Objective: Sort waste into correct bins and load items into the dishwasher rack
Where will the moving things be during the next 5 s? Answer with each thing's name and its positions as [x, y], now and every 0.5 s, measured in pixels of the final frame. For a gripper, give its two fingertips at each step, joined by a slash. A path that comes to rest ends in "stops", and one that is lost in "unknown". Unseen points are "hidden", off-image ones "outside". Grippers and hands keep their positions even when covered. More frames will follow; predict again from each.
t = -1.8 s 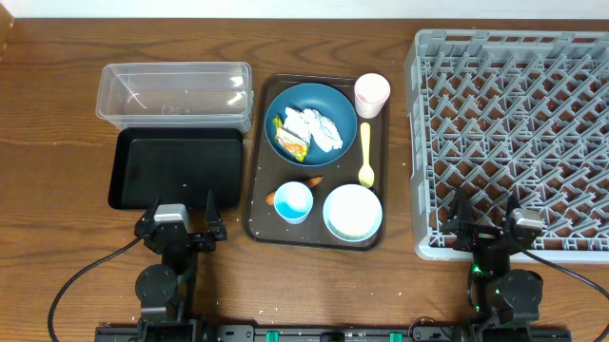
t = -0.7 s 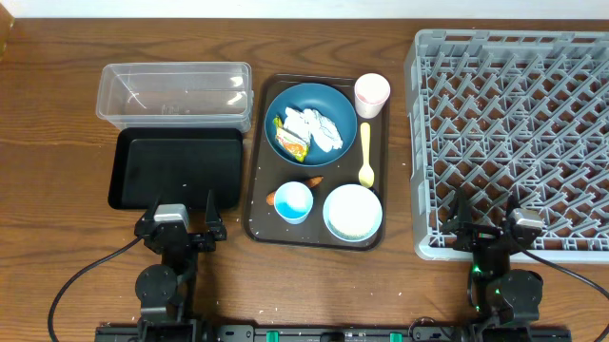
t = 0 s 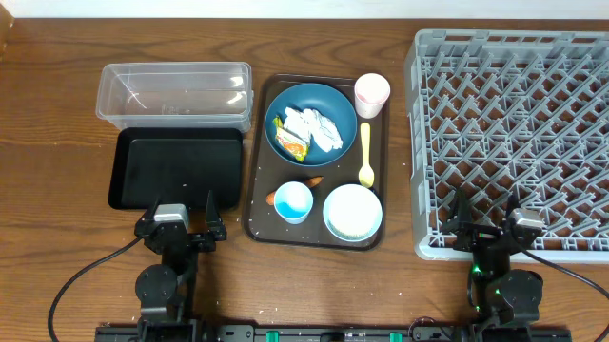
crumpled white napkin: [314, 129] [314, 129] [314, 129] [314, 129] [314, 129] [314, 129] [317, 131] [318, 133] [317, 133] [297, 87] [246, 86]
robot's left gripper: [162, 197]/[210, 193] [164, 194]/[213, 192] [167, 147]/[221, 155] [235, 79]/[284, 89] [304, 95]/[347, 111] [281, 109]/[321, 99] [275, 124]/[314, 111] [288, 131]/[320, 123] [306, 127]/[307, 127] [288, 78]/[290, 77] [196, 68]/[198, 66]
robot's right gripper: [459, 189]/[508, 197] [463, 183]/[515, 186] [459, 174]/[516, 171] [446, 145]/[501, 142] [434, 142]/[485, 139] [433, 147]/[484, 143] stops

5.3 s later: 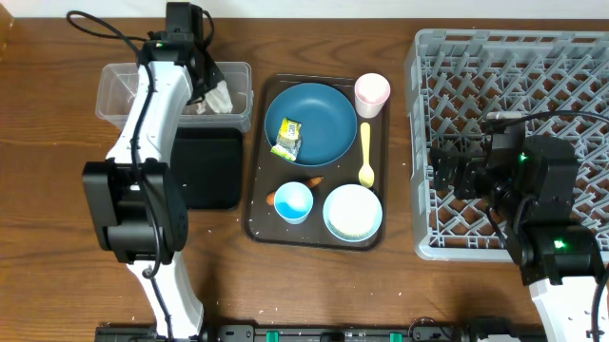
crumpled white napkin: [213, 97] [208, 104] [201, 103] [201, 103] [201, 103] [201, 103] [202, 104] [203, 105] hidden hidden [202, 104]
yellow snack wrapper: [286, 140] [286, 140] [286, 140] [286, 142] [276, 122] [265, 102] [220, 99] [193, 104] hidden hidden [192, 104]
robot's left gripper: [192, 88]/[200, 82] [190, 87]/[220, 74] [272, 100]/[308, 107] [278, 128]/[311, 136] [295, 137]/[298, 137] [287, 112]/[288, 112] [197, 76]/[198, 76] [173, 102]/[193, 82] [178, 74]/[206, 56] [223, 153]/[251, 149] [246, 184]/[272, 181]

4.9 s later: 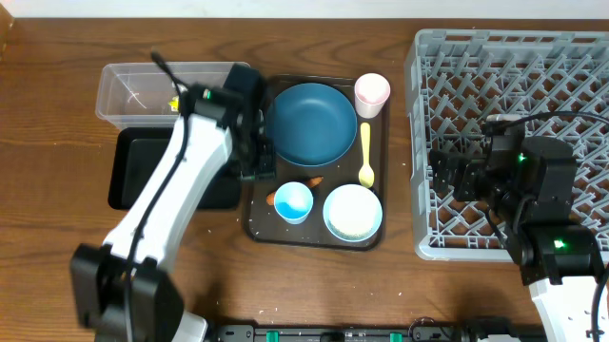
light blue cup: [293, 202] [293, 202] [293, 202] [293, 202] [294, 200] [300, 156] [307, 145] [314, 143] [322, 141] [327, 135] [369, 111]
robot's left gripper: [244, 181]/[270, 178] [251, 199]/[275, 197] [263, 209]/[285, 209] [271, 203]/[278, 202] [276, 202]/[277, 202] [273, 160]/[274, 160] [300, 140]/[300, 140] [302, 142]/[302, 142] [302, 142]/[303, 142] [302, 143]/[303, 142] [292, 137]/[297, 134]
robot's right gripper: [431, 152]/[480, 151] [431, 152]/[480, 151] [431, 152]/[480, 151] [431, 153]/[480, 152] [431, 153]/[480, 152] [414, 134]/[457, 124] [371, 130]/[390, 101] [337, 156]/[344, 117] [323, 158]/[327, 126] [320, 157]/[322, 132] [371, 118]/[378, 104]

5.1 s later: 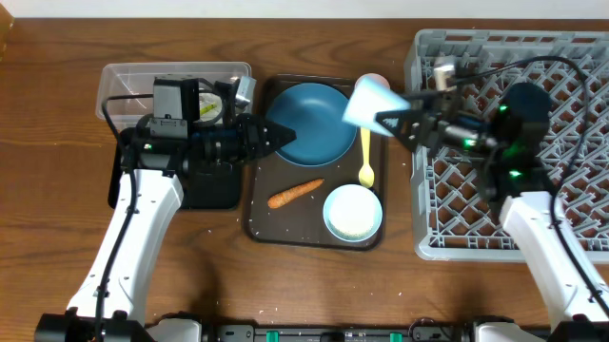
light blue cup: [375, 107] [433, 113] [470, 135] [497, 160] [486, 170] [471, 169] stops
robot's left gripper: [287, 136]/[293, 133] [236, 139]/[245, 135] [225, 145]/[235, 141] [227, 150]/[236, 146] [227, 150]/[236, 146] [227, 150]/[236, 146] [265, 152]/[279, 151] [313, 191]/[329, 197] [354, 209]/[372, 223] [372, 219]/[388, 233] [374, 220]/[386, 231]
robot's right gripper: [382, 114]/[390, 103] [434, 118]/[448, 122] [491, 129]/[519, 139] [487, 155]/[516, 165] [475, 160]/[505, 171] [463, 146]/[504, 161] [438, 126]/[481, 134] [424, 124]/[467, 129] stops

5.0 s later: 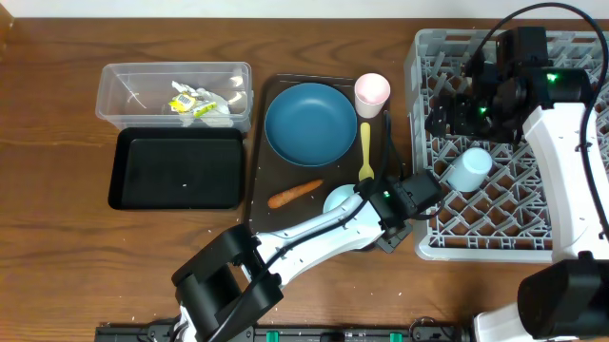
light blue bowl: [352, 213] [352, 213] [352, 213] [352, 213] [351, 212] [349, 211] [334, 199] [320, 194] [284, 168] [249, 163] [214, 157]
white rice: [353, 212] [353, 212] [353, 212] [353, 212] [352, 211] [350, 211] [334, 199] hidden hidden hidden hidden
robot's left gripper: [374, 220]/[386, 231] [374, 220]/[387, 231] [373, 220]/[386, 231] [372, 220]/[383, 228] [373, 220]/[384, 229] [374, 223]/[380, 227] [357, 214]/[358, 215] [342, 201]/[344, 201] [305, 166]/[306, 166] [232, 140]/[233, 140] [186, 134]/[186, 134]

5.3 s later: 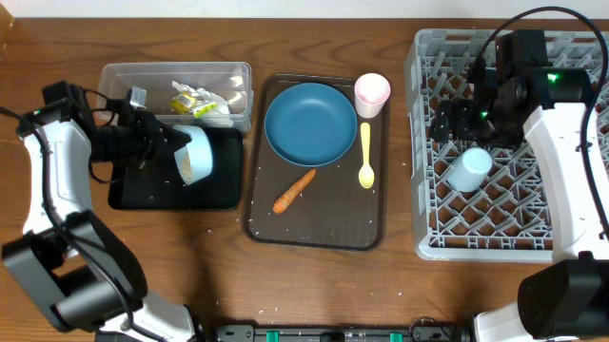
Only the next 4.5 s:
light blue bowl: [193, 154] [191, 148] [190, 139] [189, 135] [185, 139] [181, 140] [172, 139] [163, 139] [169, 141] [174, 140]
white rice: [186, 160] [183, 166] [184, 177] stops
robot's left gripper: [189, 140]/[189, 140] [182, 132]/[182, 131] [176, 126]/[175, 125] [175, 124]/[175, 123] [168, 126]/[168, 125] [164, 126]/[164, 126] [159, 129]/[158, 128] [146, 129]/[146, 128] [152, 129]/[151, 129] [157, 126]/[157, 125]

